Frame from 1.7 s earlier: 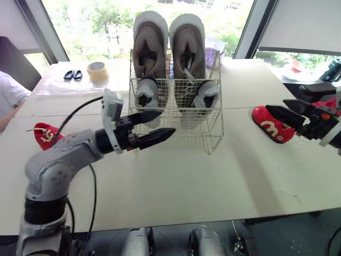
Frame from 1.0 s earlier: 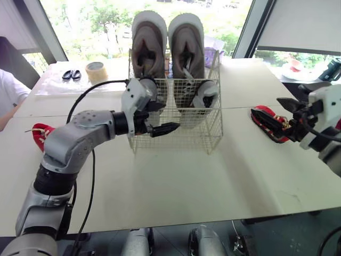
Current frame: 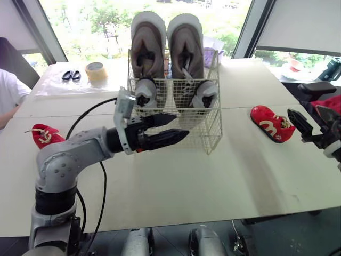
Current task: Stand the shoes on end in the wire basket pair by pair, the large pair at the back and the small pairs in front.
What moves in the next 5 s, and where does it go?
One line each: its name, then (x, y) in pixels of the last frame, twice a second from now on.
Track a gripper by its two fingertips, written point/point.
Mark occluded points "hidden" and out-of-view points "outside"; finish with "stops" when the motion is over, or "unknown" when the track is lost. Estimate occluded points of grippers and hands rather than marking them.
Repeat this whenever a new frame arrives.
small red shoe: (273, 124) (273, 124) (273, 124) (273, 124) (271, 122) (276, 78) (237, 17) (192, 24) (174, 25) (150, 6) (157, 13)
left gripper: (177, 116)/(190, 132) (178, 134)/(193, 154) (178, 147)/(195, 170) (177, 151)/(194, 175) (173, 152)/(190, 176) (131, 93)/(143, 103) (125, 16)/(135, 17) (145, 9)/(154, 5) (147, 22)/(155, 20) (135, 1)/(132, 0) (141, 12)/(138, 5)
right gripper: (288, 109)/(316, 106) (281, 122)/(307, 119) (274, 135)/(297, 132) (271, 136)/(292, 134) (265, 132)/(284, 128) (272, 91)/(290, 83) (236, 26)/(257, 14) (200, 43)/(222, 14) (203, 44)/(224, 14) (242, 14)/(254, 0) (209, 8)/(219, 0)

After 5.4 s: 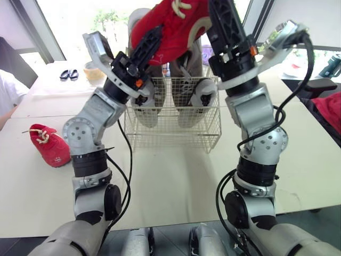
small red shoe: (178, 25) (195, 33) (207, 48) (201, 83) (195, 118) (180, 122) (180, 122) (180, 122) (185, 122) (196, 121) (207, 120)
left gripper: (161, 33)/(161, 26) (159, 59)/(166, 58) (154, 82)/(167, 86) (143, 94)/(155, 97) (132, 106)/(144, 109) (128, 105)/(140, 109) (128, 110)/(139, 122) (139, 116)/(150, 126) (149, 118)/(157, 127) (152, 117)/(160, 126) (155, 116)/(162, 124)
right gripper: (205, 13)/(216, 0) (216, 18)/(223, 7) (222, 30)/(226, 20) (212, 74)/(216, 59) (201, 118)/(206, 98) (208, 113)/(216, 91) (167, 129)/(182, 106) (170, 126)/(186, 112) (186, 123)/(191, 115) (201, 125)/(214, 117) (216, 127)/(238, 118)

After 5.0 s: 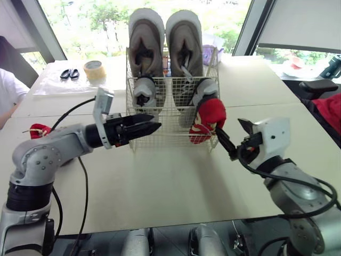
small red shoe: (51, 146) (50, 145) (49, 145) (50, 144) (52, 142) (53, 134) (70, 38) (127, 49) (137, 75) (145, 96) (145, 98)
left gripper: (155, 116)/(162, 124) outside outside outside (42, 133)/(47, 139) (47, 125)/(49, 130) (55, 33)/(59, 37) (113, 47)/(117, 52) (124, 73)/(129, 78) (133, 94)/(138, 98) (132, 97)/(137, 102)
right gripper: (216, 127)/(238, 118) (219, 142)/(225, 121) (223, 156)/(212, 124) (225, 167)/(204, 128) (225, 172)/(206, 132) (224, 171)/(208, 132) (224, 141)/(213, 110) (224, 127)/(215, 101) (218, 139)/(213, 113) (213, 149)/(212, 123) (212, 149)/(213, 124)

